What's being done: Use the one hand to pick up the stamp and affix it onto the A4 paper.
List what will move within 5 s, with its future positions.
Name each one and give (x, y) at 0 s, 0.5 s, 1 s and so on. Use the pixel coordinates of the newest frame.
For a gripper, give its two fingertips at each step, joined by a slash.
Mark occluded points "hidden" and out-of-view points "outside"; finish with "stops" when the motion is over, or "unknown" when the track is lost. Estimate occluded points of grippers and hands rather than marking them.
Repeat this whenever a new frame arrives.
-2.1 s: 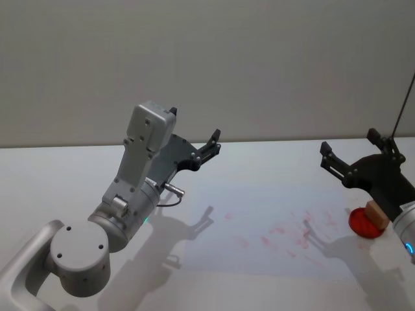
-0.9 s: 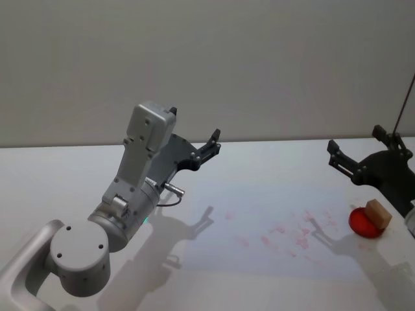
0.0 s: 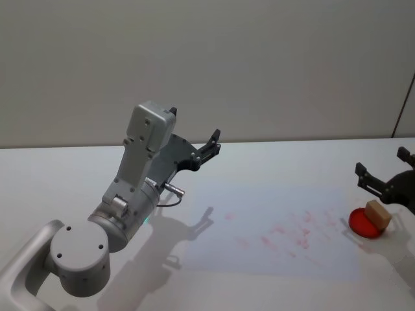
wooden block stamp: (377, 215) (377, 215) (377, 215) (377, 215) (377, 215) (377, 214) (371, 210) (354, 200) (337, 190) (324, 191) (315, 198)
robot's right gripper: (358, 169)/(398, 153) (366, 187)/(405, 172) (369, 199)/(406, 184) (363, 208)/(400, 194) (357, 213)/(392, 200) (358, 210)/(382, 202) (367, 207)/(376, 204) (352, 190)/(360, 188) (326, 180)/(334, 177) (310, 187)/(318, 184) (299, 196)/(307, 192)

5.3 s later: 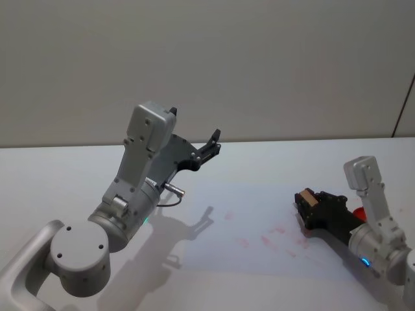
wooden block stamp: (309, 203) (308, 205) (305, 196) (313, 172) (345, 189) (368, 203) (377, 214) (376, 216) (372, 217) stops
robot's right gripper: (298, 199)/(305, 195) (297, 202)/(304, 198) (294, 192)/(301, 189) (300, 167)/(308, 164) (330, 179)/(338, 175) (358, 200)/(366, 196) (366, 210)/(374, 206) (364, 212)/(372, 208) (358, 210)/(369, 205) (349, 205)/(376, 193) (347, 194)/(383, 179)

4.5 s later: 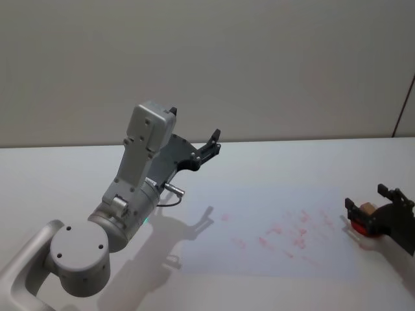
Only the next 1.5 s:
robot's right gripper: (348, 204)/(377, 191) (347, 193)/(383, 178) (345, 188)/(382, 173) (332, 168)/(372, 153)

